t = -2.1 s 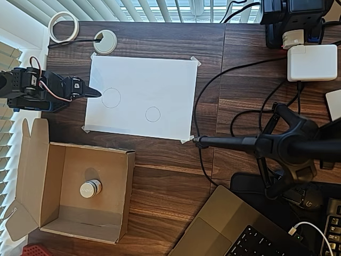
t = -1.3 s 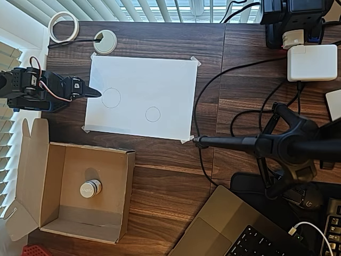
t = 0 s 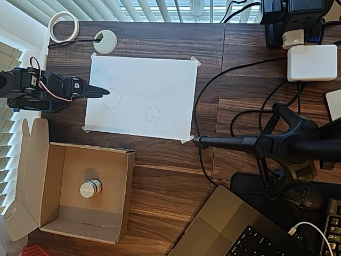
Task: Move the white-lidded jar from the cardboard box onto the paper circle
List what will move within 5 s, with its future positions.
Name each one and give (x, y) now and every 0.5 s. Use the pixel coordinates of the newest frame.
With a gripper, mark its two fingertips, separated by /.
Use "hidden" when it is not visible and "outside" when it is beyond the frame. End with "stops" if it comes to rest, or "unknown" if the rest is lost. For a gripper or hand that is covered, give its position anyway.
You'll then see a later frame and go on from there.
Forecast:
gripper: (104, 96)/(109, 94) (101, 97)/(107, 90) (108, 122)/(119, 116) (84, 198)/(102, 190) (85, 221)/(108, 209) (92, 214)/(113, 200) (91, 204)/(110, 189) (91, 197)/(109, 184) (93, 199)/(104, 190) (87, 204)/(98, 196) (88, 208)/(101, 196)

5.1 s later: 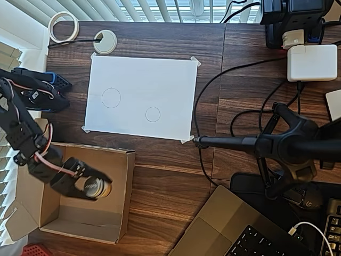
white-lidded jar: (97, 188) (140, 118) (147, 109) (149, 111) (150, 113) stops
gripper: (99, 200)/(110, 187) (147, 129)/(149, 114) (154, 118)/(154, 104) (156, 121)/(156, 108) (155, 121)/(155, 108) (157, 122)/(158, 108) (157, 121)/(158, 103) (165, 122)/(169, 99) (141, 94)/(143, 72) (113, 91)/(115, 87) (106, 97)/(106, 97)

